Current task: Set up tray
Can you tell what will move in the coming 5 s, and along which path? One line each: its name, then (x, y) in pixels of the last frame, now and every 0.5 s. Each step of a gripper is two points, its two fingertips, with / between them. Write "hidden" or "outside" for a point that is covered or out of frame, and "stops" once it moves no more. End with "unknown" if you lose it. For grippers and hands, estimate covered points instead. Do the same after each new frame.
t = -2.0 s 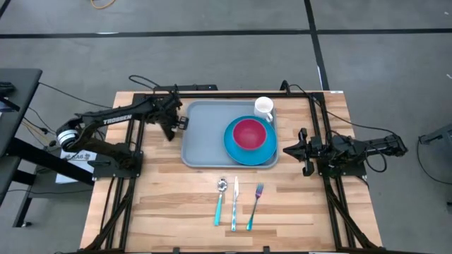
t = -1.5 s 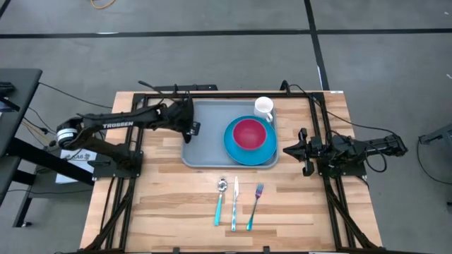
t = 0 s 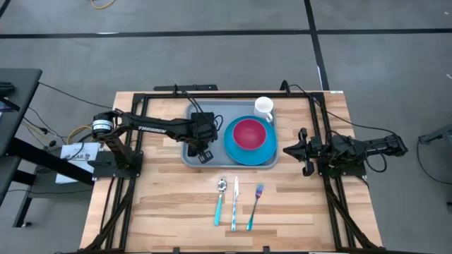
robot's left gripper: (204, 147)/(204, 147) (203, 144)/(205, 146) (206, 145)/(208, 150) (209, 145)/(213, 150) (237, 155)/(241, 160) (243, 173)/(247, 179) (237, 173)/(241, 178) (237, 178)/(243, 181) (245, 192)/(251, 196) (250, 195)/(257, 198) (254, 203)/(261, 207)

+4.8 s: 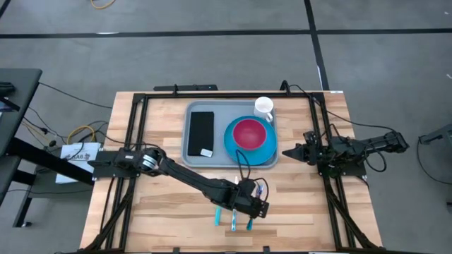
robot's left gripper: (253, 201)/(260, 204) (249, 200)/(257, 204) (258, 179)/(265, 185) (225, 148)/(233, 154) (201, 138)/(208, 142) (207, 149)/(210, 154) (206, 156)/(205, 161) (203, 160)/(203, 165) (204, 156)/(203, 162) (195, 156)/(192, 161) (197, 154)/(195, 160)
robot's right gripper: (282, 153)/(282, 153) (283, 153)/(282, 153) (283, 154)/(282, 154) (282, 152)/(282, 152) (282, 144)/(281, 144) (284, 136)/(284, 136) (270, 141)/(271, 141) (264, 176)/(264, 176) (251, 182)/(251, 183) (248, 179)/(249, 180) (261, 177)/(262, 177)

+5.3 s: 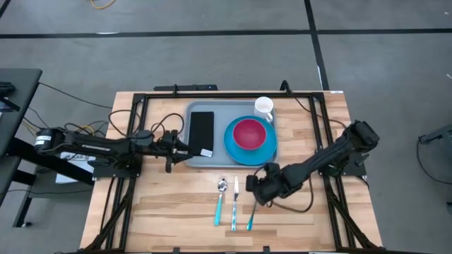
iridescent fork: (255, 206) (255, 206) (255, 206) (255, 206) (255, 206) (255, 206) (255, 206) (255, 206) (254, 206) (250, 199) (246, 190)
robot's right gripper: (260, 189)/(260, 189) (259, 202)/(259, 202) (257, 200)/(258, 200) (248, 200)/(255, 198) (253, 202)/(261, 203) (250, 203)/(257, 204) (252, 204)/(258, 205) (251, 209)/(257, 210) (254, 208)/(254, 208) (251, 204)/(251, 204) (245, 191)/(245, 191)

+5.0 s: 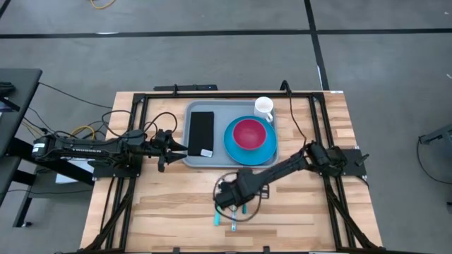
iridescent fork: (246, 190) (225, 155) (205, 122) (200, 123) (196, 123) (196, 123) (194, 125) (188, 121) (184, 121) (185, 119) (189, 122)
robot's left gripper: (188, 149)/(187, 155) (188, 149)/(187, 155) (188, 148)/(187, 155) (187, 138)/(188, 142) (188, 134)/(190, 136) (192, 131)/(195, 135) (190, 132)/(192, 135) (186, 128)/(188, 131) stops
robot's right gripper: (245, 191)/(245, 191) (222, 156)/(222, 156) (205, 123)/(205, 123) (198, 125)/(198, 125) (193, 121)/(193, 121) (196, 121)/(196, 121) (194, 125)/(194, 125) (187, 123)/(187, 123) (184, 121)/(184, 121) (184, 120)/(184, 120) (187, 124)/(189, 124)

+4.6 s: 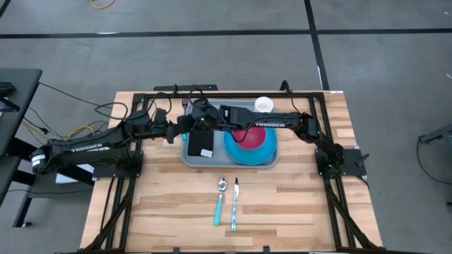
iridescent fork: (185, 119) (190, 123) (194, 127) (196, 129) (195, 131) (194, 132) (194, 133) (194, 133) (194, 133) (195, 133) (198, 133)
robot's left gripper: (188, 126)/(189, 126) (186, 129)/(186, 129) (195, 135)/(195, 135) (200, 139)/(200, 139) (196, 139)/(196, 139) (196, 139)/(196, 139) (196, 138)/(196, 138) (194, 139)/(198, 137) (194, 139)/(198, 137) (198, 136)/(201, 135) (192, 133)/(197, 134)
robot's right gripper: (184, 120)/(184, 120) (189, 125)/(192, 125) (212, 119)/(214, 117) (233, 120)/(235, 118) (232, 121)/(235, 119) (232, 121)/(234, 118) (231, 120)/(233, 118) (231, 120)/(233, 118) (229, 119)/(231, 117) stops

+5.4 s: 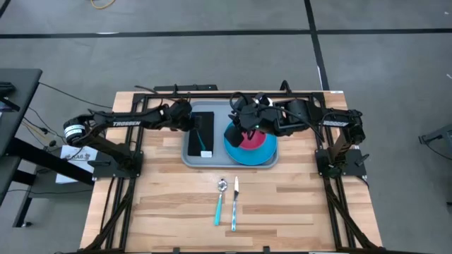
robot's left gripper: (198, 126)/(202, 125) (200, 127)/(204, 126) (211, 121)/(213, 119) (193, 133)/(195, 132) (193, 131)/(196, 130) (202, 124)/(204, 125) (196, 124)/(197, 126) (191, 142)/(192, 143) (187, 150)/(187, 152) (187, 155)/(187, 157) (186, 163)/(185, 165)
robot's right gripper: (229, 116)/(232, 113) (229, 116)/(232, 113) (230, 116)/(232, 113) (233, 117)/(235, 114) (232, 117)/(234, 114) (245, 127)/(247, 124) (244, 158)/(245, 155) (250, 165)/(251, 162) (249, 168)/(250, 166) (249, 168)/(250, 166) (240, 184)/(242, 184)

